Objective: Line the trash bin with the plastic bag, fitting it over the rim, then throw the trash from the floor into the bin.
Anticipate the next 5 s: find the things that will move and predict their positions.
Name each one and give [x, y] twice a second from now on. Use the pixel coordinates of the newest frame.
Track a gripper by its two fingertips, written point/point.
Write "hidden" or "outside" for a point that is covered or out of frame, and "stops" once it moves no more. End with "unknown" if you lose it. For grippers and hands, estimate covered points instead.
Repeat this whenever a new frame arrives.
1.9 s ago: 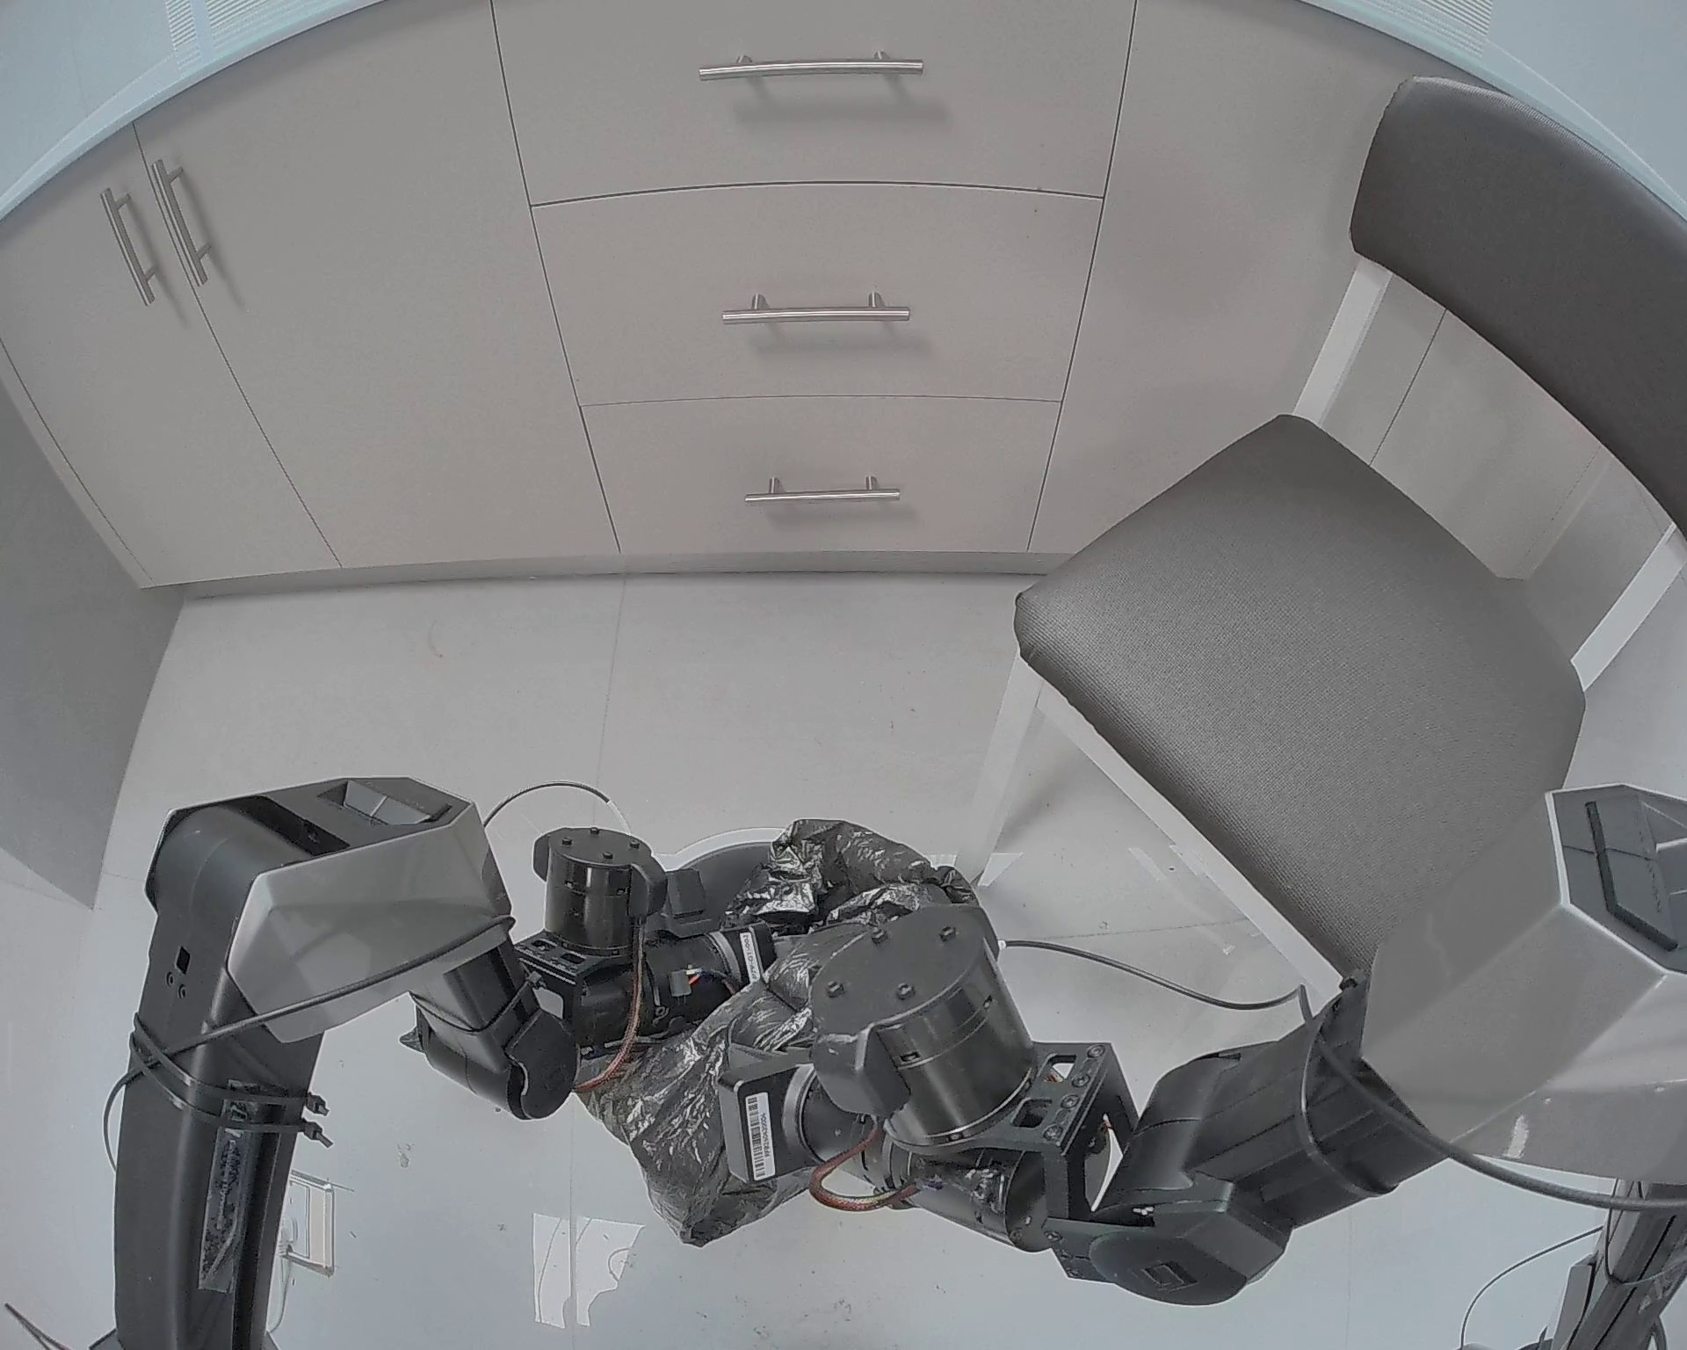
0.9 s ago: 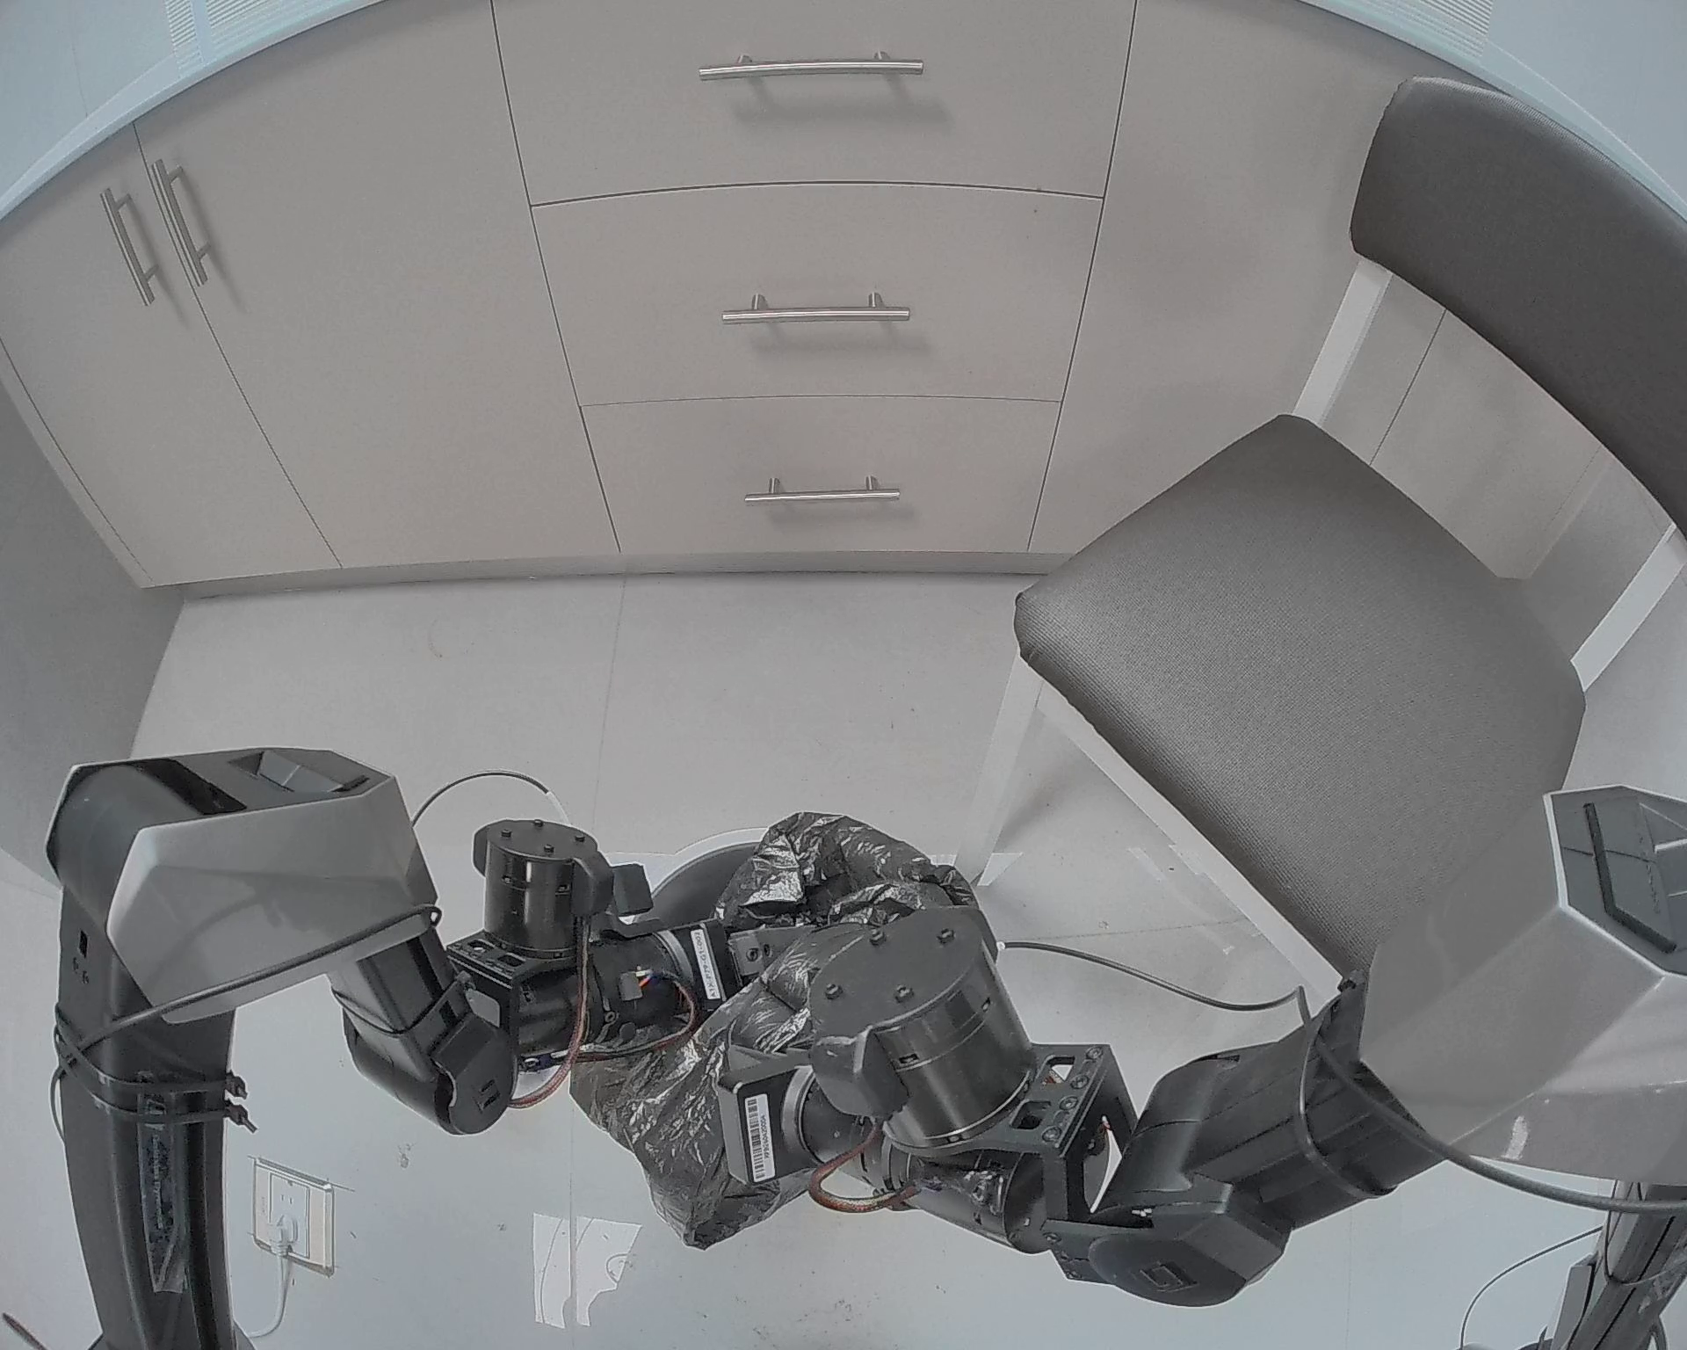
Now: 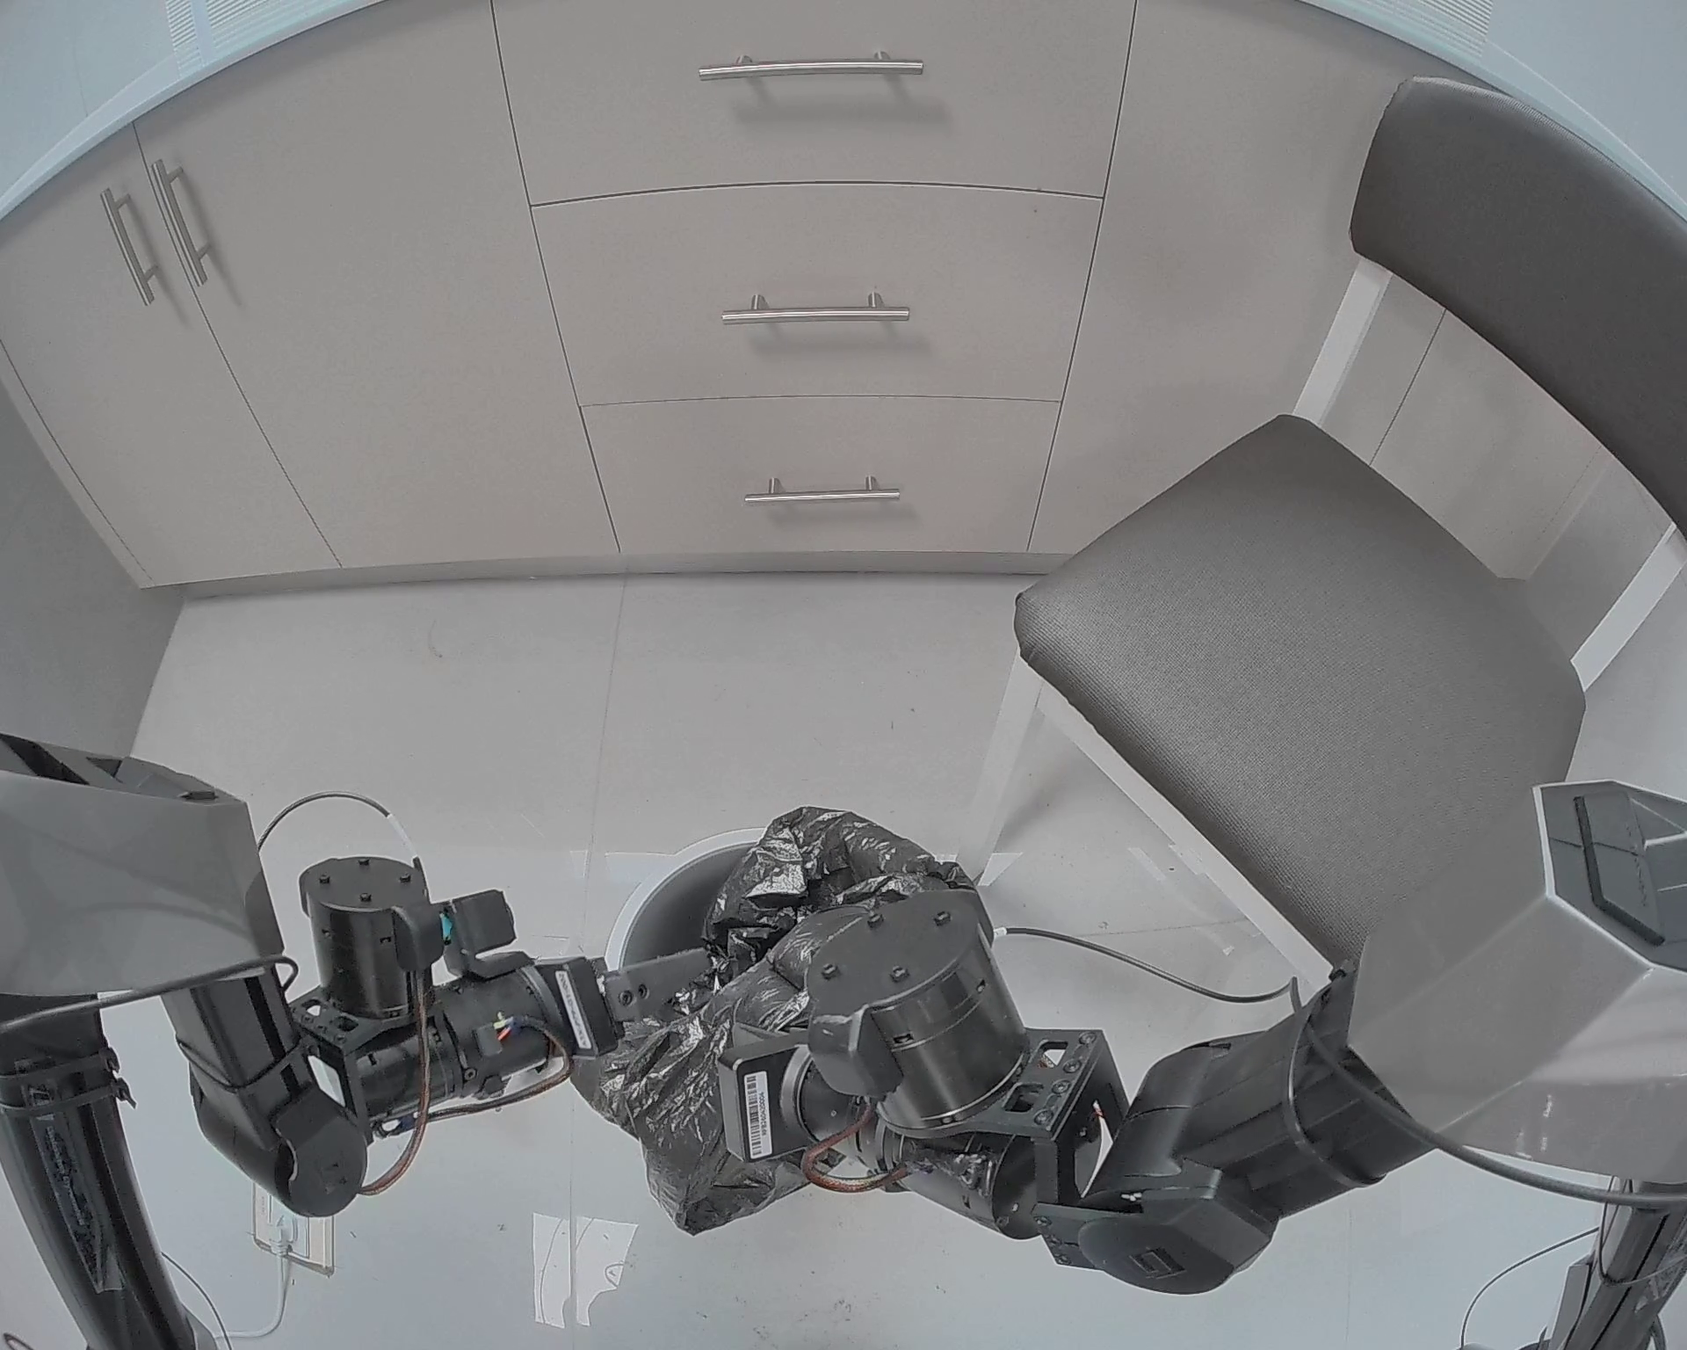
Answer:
black plastic bag: [770, 1015] [775, 1005] [775, 1005] [777, 1001] [779, 998] [782, 995] [784, 991] [785, 989] [782, 988] [776, 980] [771, 967]
robot's left gripper: [605, 965]/[701, 957] [593, 1072]/[696, 1103] [635, 1069]/[744, 1147] [619, 1003]/[738, 1084] [693, 1052]/[699, 1057] [648, 1012]/[653, 1016] [640, 991]/[646, 994] [628, 975]/[634, 977] [619, 970]/[625, 973] [611, 919]/[616, 922] [615, 905]/[621, 907]
robot's right gripper: [737, 1020]/[740, 1019] [739, 979]/[743, 979] [736, 973]/[740, 972] [734, 969]/[738, 968] [732, 966]/[736, 966] [738, 968]/[742, 967] [683, 985]/[842, 947] [747, 957]/[905, 912] [778, 857]/[934, 832] [773, 830]/[923, 810] [782, 791]/[923, 773]

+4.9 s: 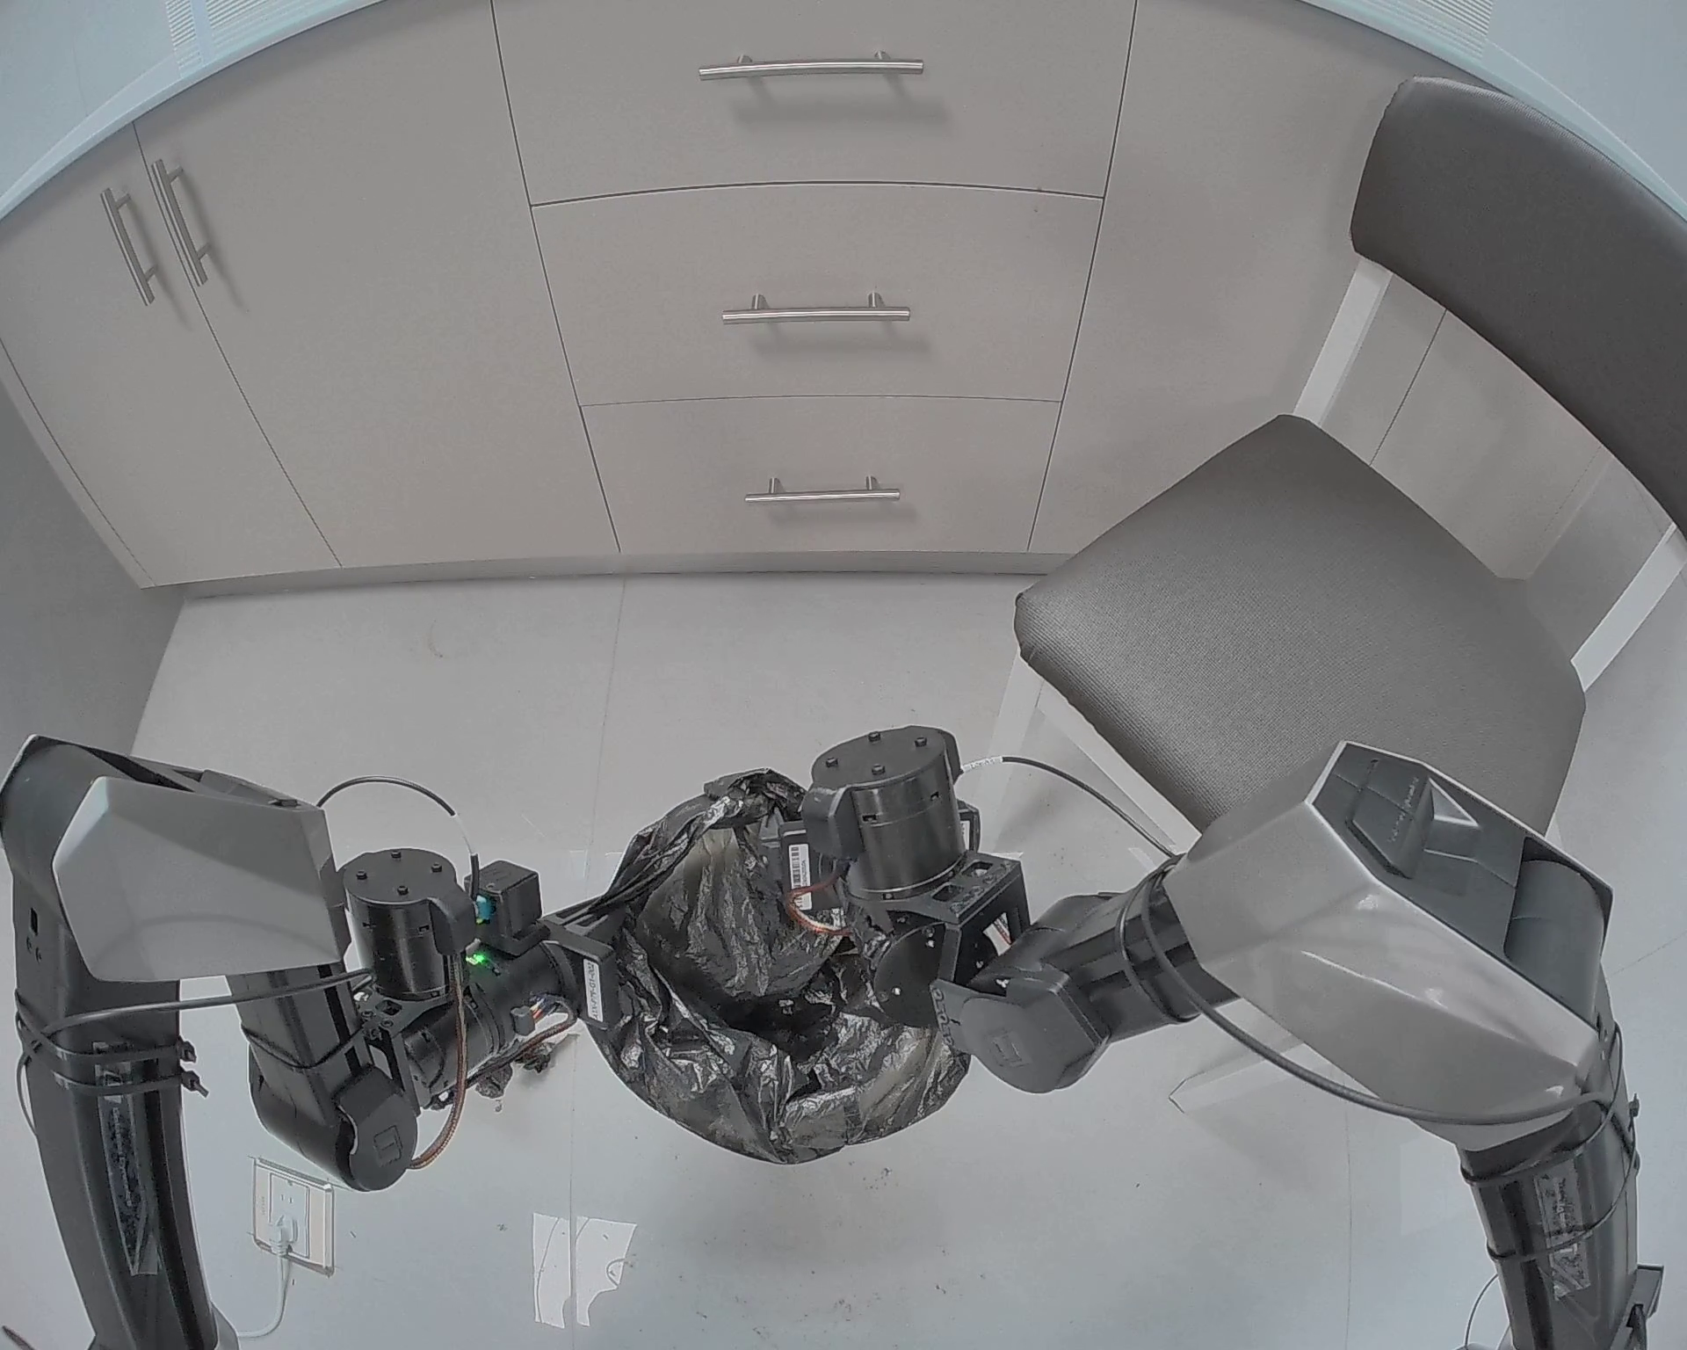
robot's right gripper: [779, 797]/[922, 781] [774, 780]/[910, 761] [777, 761]/[908, 749] [784, 779]/[915, 766] [801, 844]/[935, 821] [848, 843]/[979, 822] [884, 799]/[1014, 786] [909, 798]/[1035, 784] [877, 820]/[1009, 799] [820, 814]/[955, 782] [830, 778]/[959, 755]

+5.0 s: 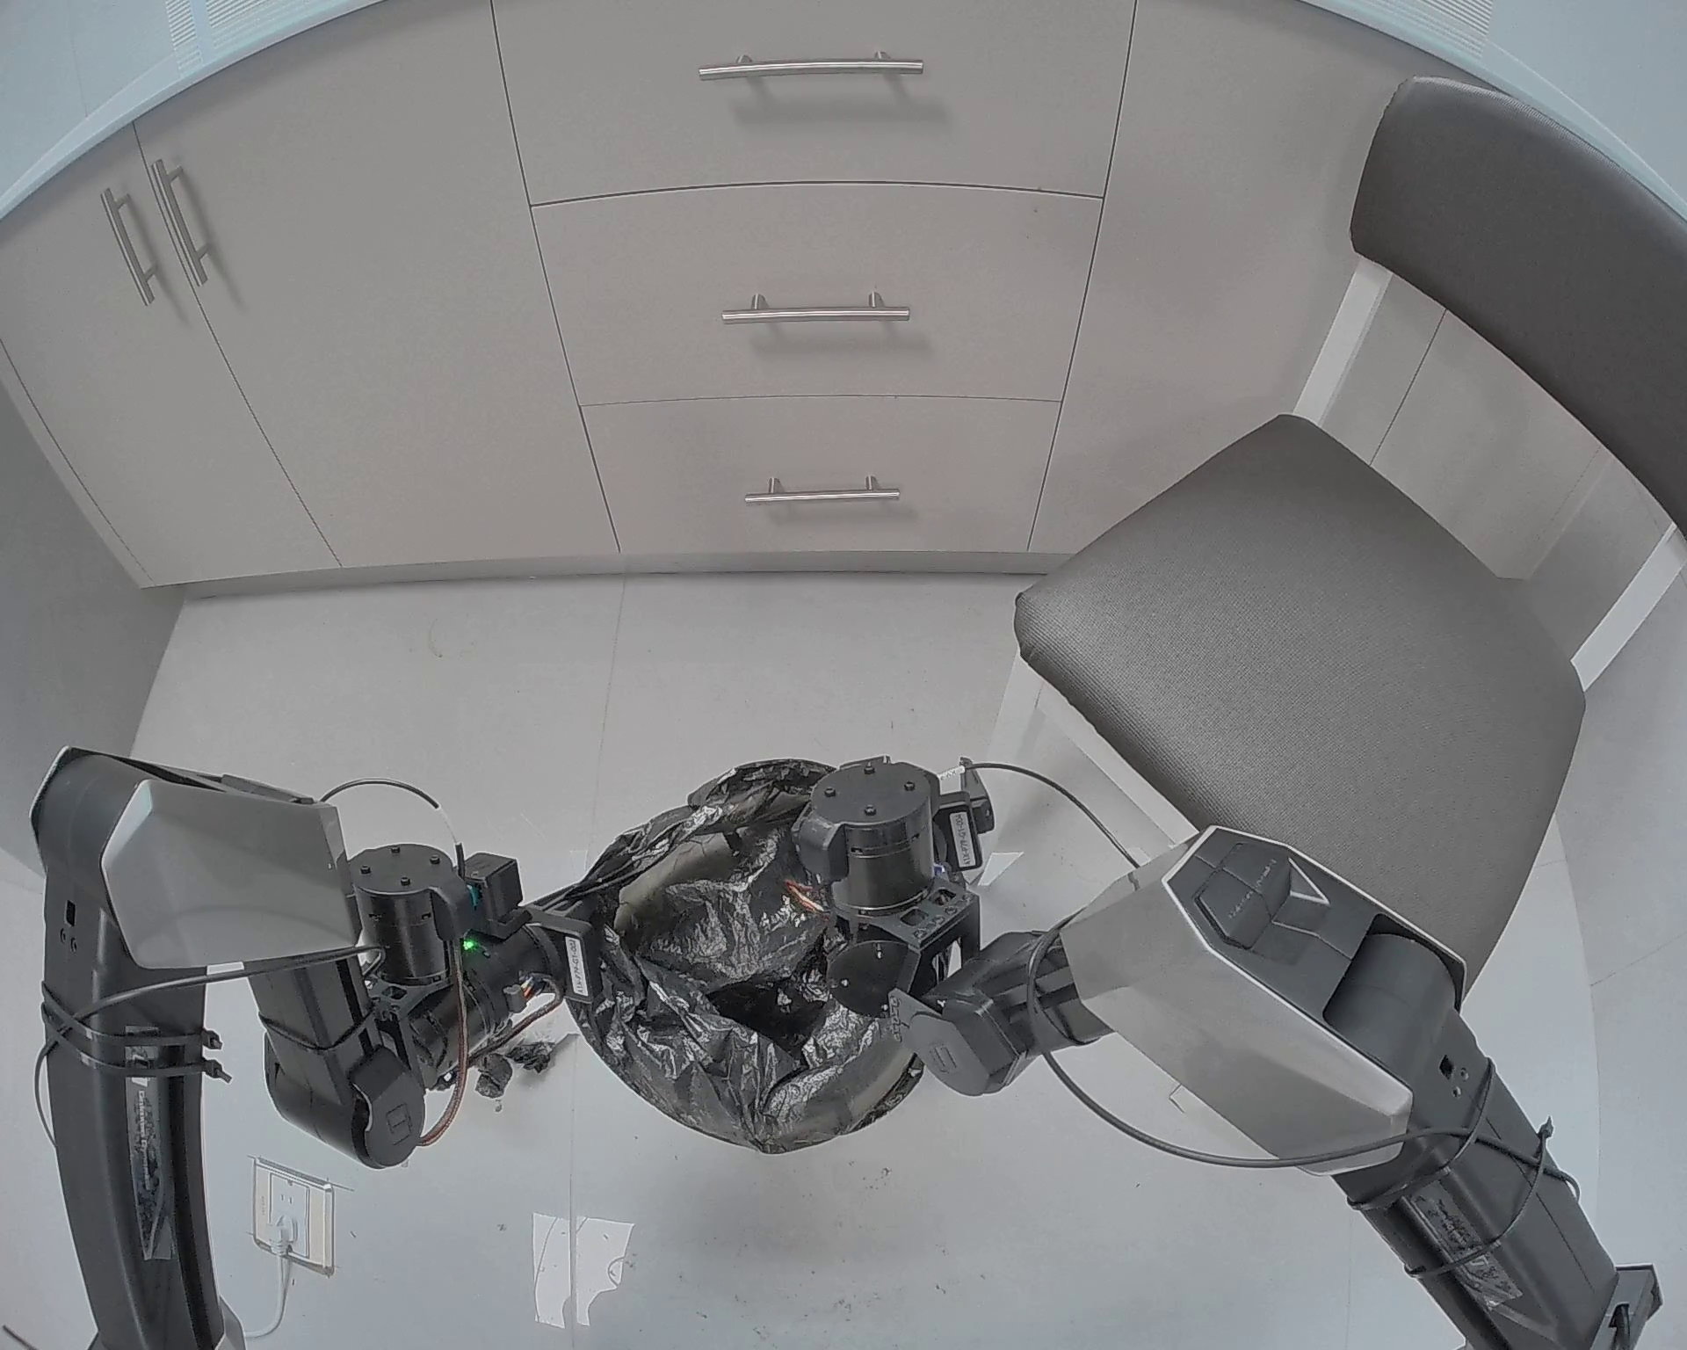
robot's left gripper: [587, 890]/[593, 891] [584, 887]/[589, 888] [577, 886]/[587, 888] [516, 866]/[631, 882] [485, 849]/[600, 854] [476, 877]/[587, 882] [475, 885]/[586, 893] [477, 898]/[588, 908] stops
robot's right gripper: [830, 778]/[959, 755] [840, 738]/[970, 724] [831, 745]/[961, 730] [837, 748]/[966, 734] [843, 749]/[970, 737] [846, 749]/[972, 738] [857, 749]/[981, 739] [864, 753]/[987, 743] [895, 762]/[1013, 753] [908, 767]/[1025, 759] [881, 796]/[1002, 783]

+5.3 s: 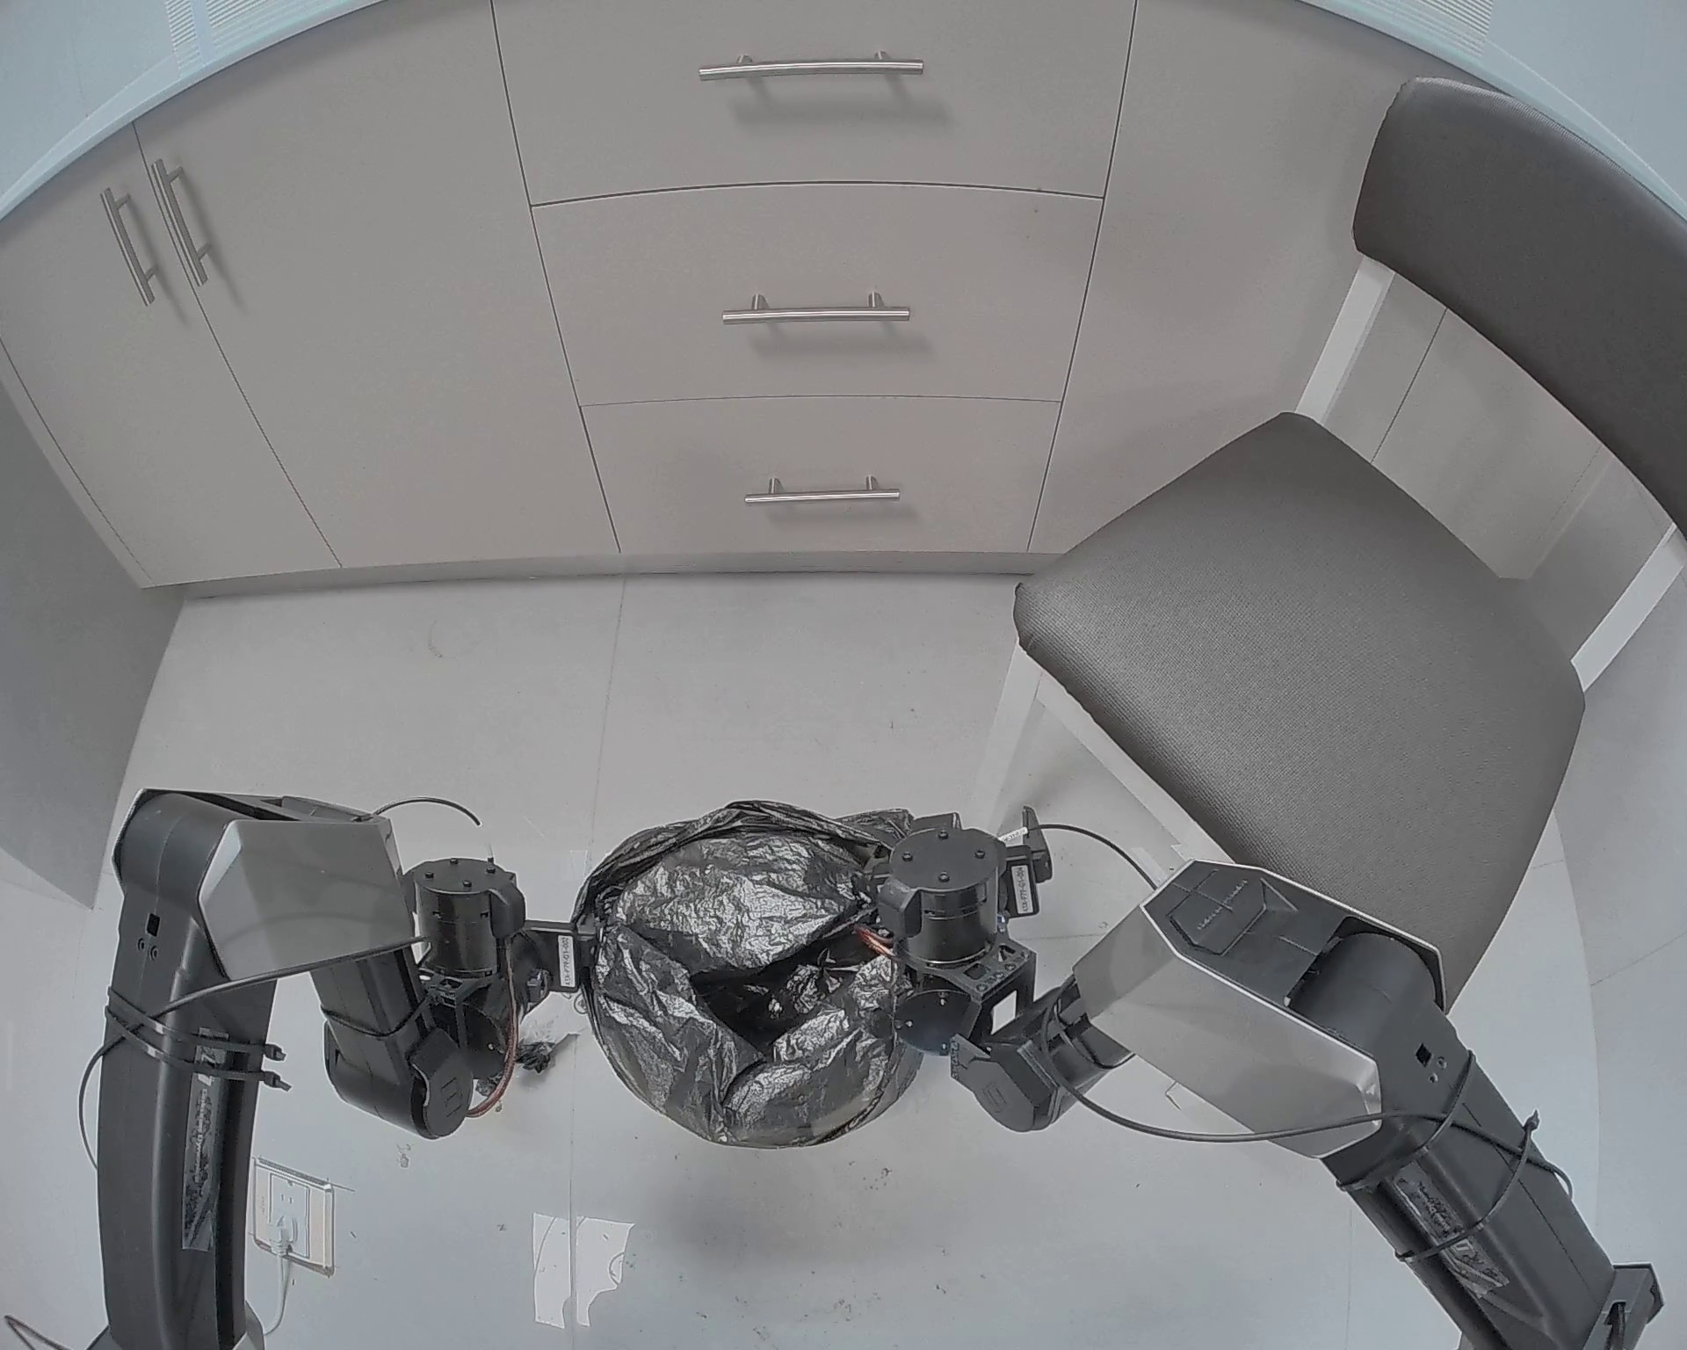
robot's left gripper: [477, 902]/[588, 911] [482, 902]/[595, 912] [485, 894]/[601, 905] [484, 878]/[600, 884] [515, 895]/[634, 907] [521, 918]/[639, 932] stops
robot's right gripper: [900, 824]/[1022, 808] [889, 838]/[1013, 814] [867, 834]/[1001, 803] [885, 865]/[1016, 834] [919, 868]/[1048, 840] [952, 853]/[1078, 828] [972, 858]/[1093, 836] [980, 870]/[1096, 849] [986, 879]/[1100, 857] [976, 891]/[1093, 866] [905, 928]/[1034, 884]

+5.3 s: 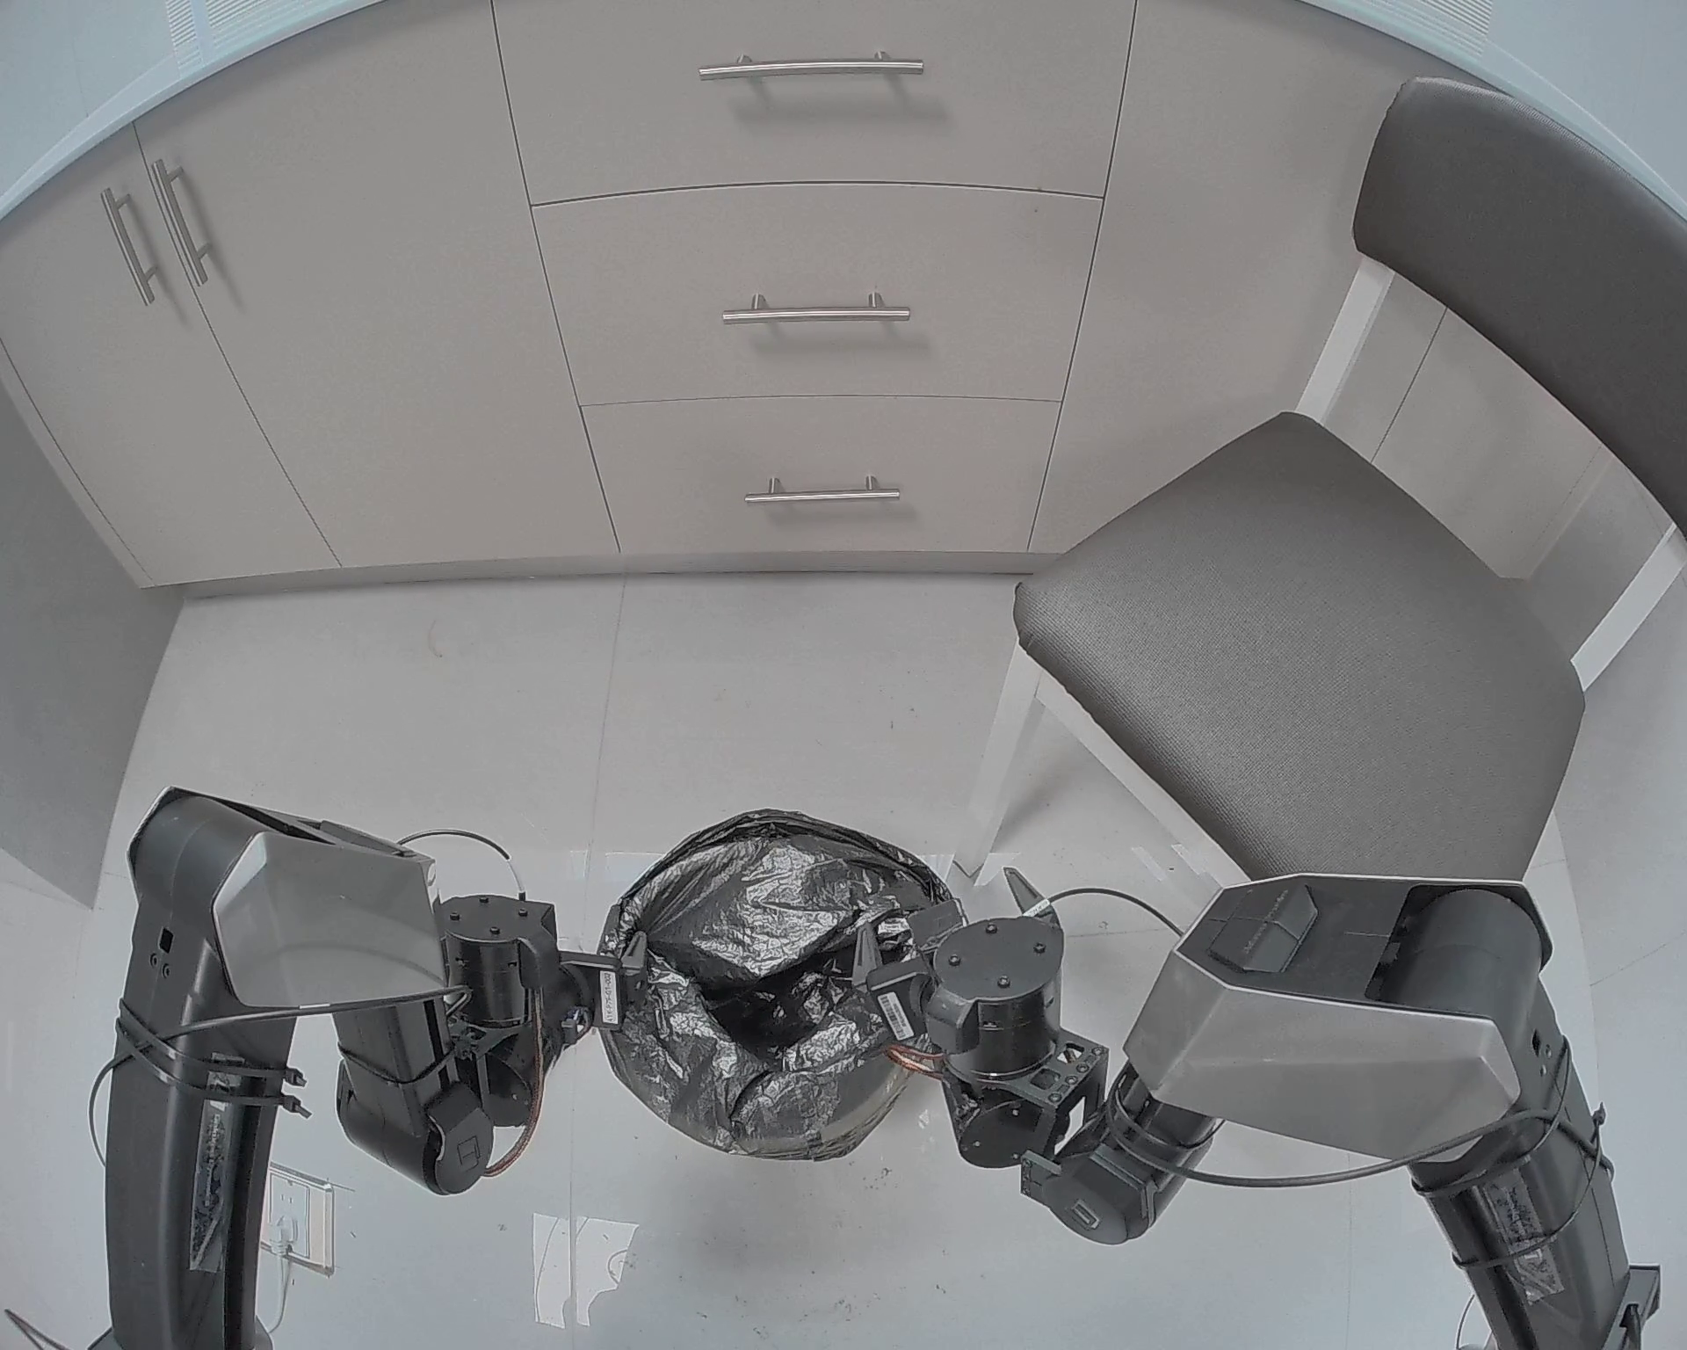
robot's left gripper: [520, 923]/[638, 937] [520, 923]/[638, 936] [520, 923]/[638, 936] [521, 920]/[639, 934] [520, 919]/[638, 932] [520, 917]/[637, 929] [520, 918]/[638, 931] [513, 902]/[632, 913] [502, 878]/[623, 886] stops
robot's right gripper: [870, 915]/[1003, 866] [763, 852]/[901, 804] [777, 881]/[904, 835] [802, 910]/[922, 866] [824, 926]/[942, 881] [834, 953]/[960, 903] [844, 1012]/[968, 957] [837, 991]/[966, 935] [735, 1014]/[876, 946] [606, 1071]/[737, 990] [608, 1074]/[727, 1001]

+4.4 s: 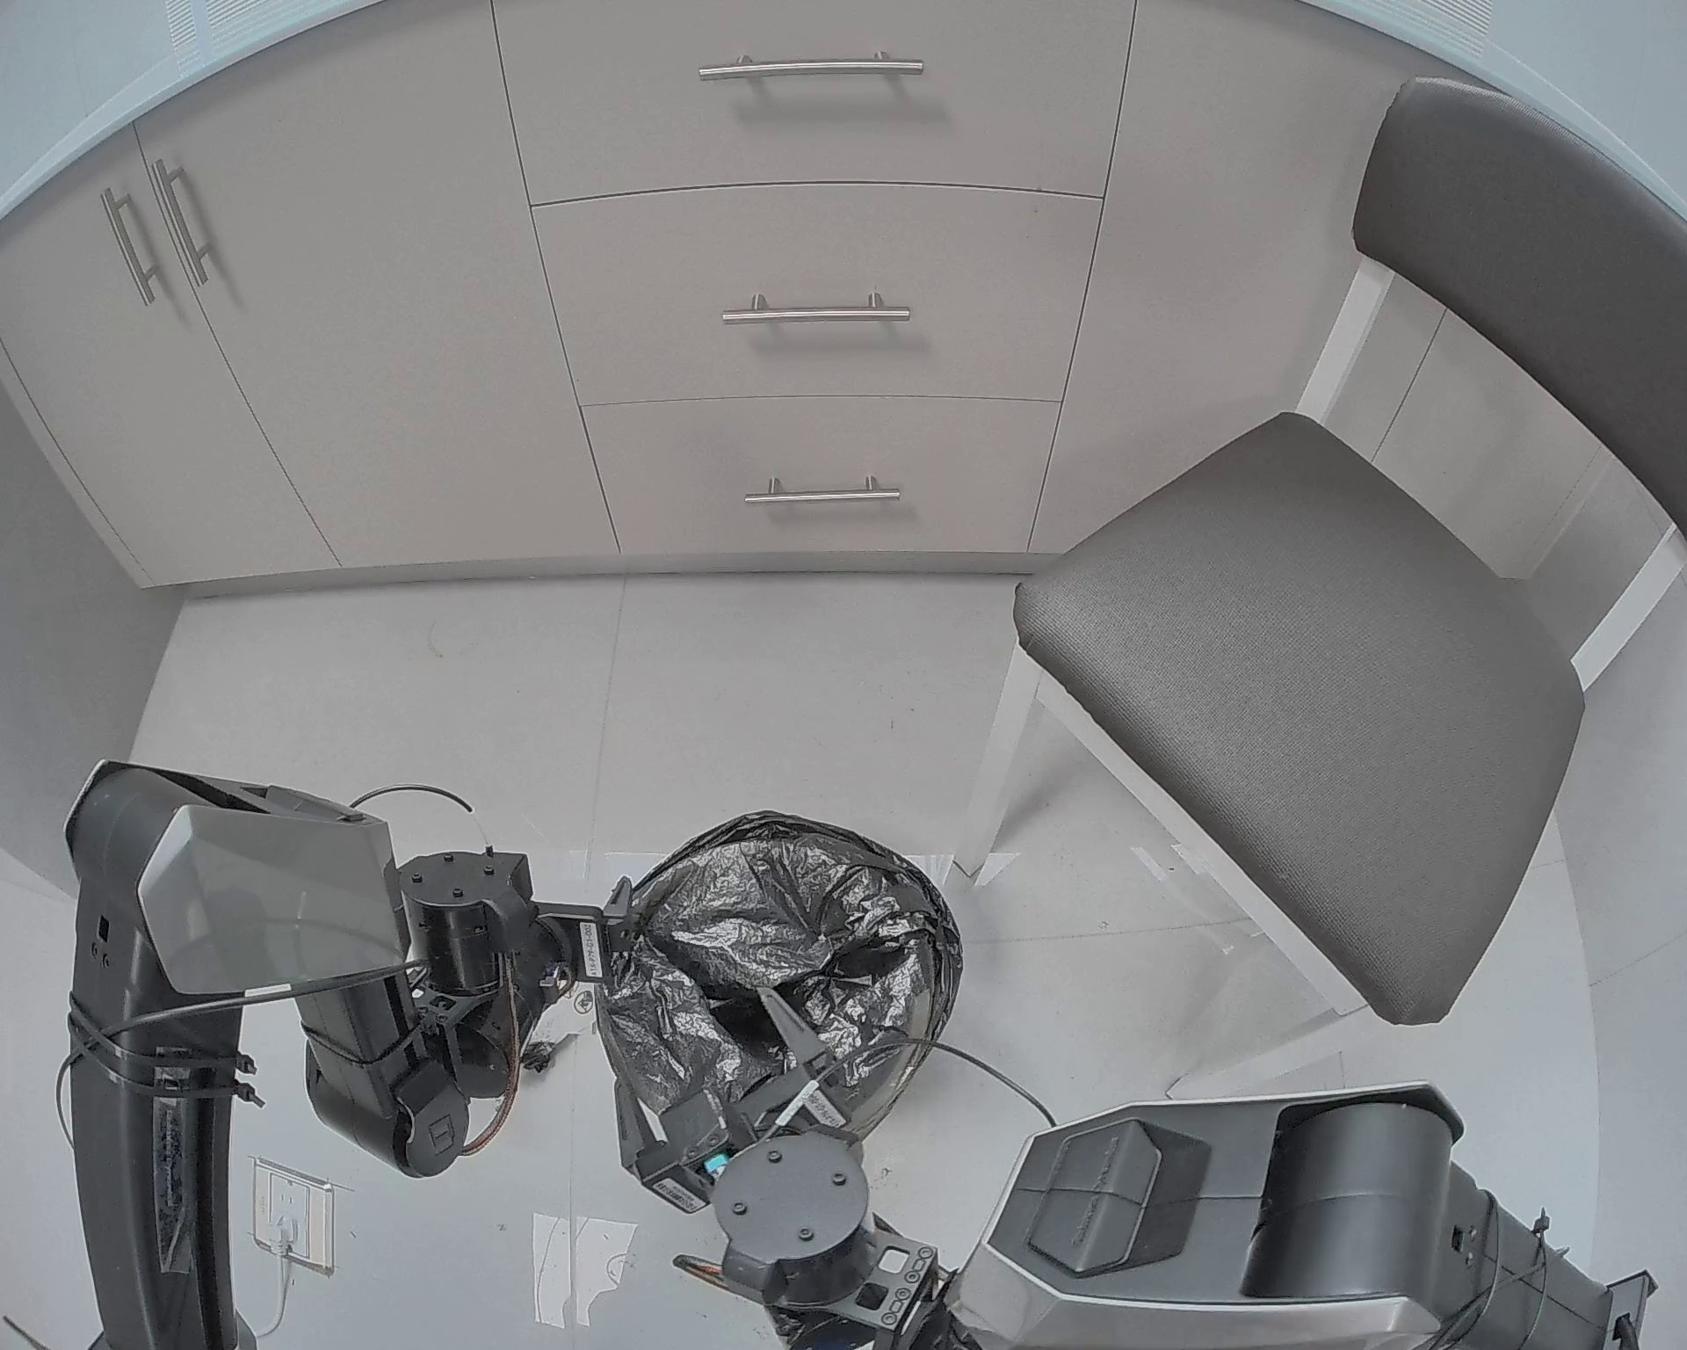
robot's right gripper: [623, 1066]/[757, 987] [603, 1072]/[724, 998] [617, 1076]/[734, 1005] [638, 1076]/[756, 1012] [630, 1044]/[752, 989] [620, 1065]/[740, 1013] [605, 1067]/[726, 1013] [610, 1079]/[727, 1024] [628, 1116]/[744, 1056] [613, 1114]/[736, 1051] [645, 1114]/[791, 1046]

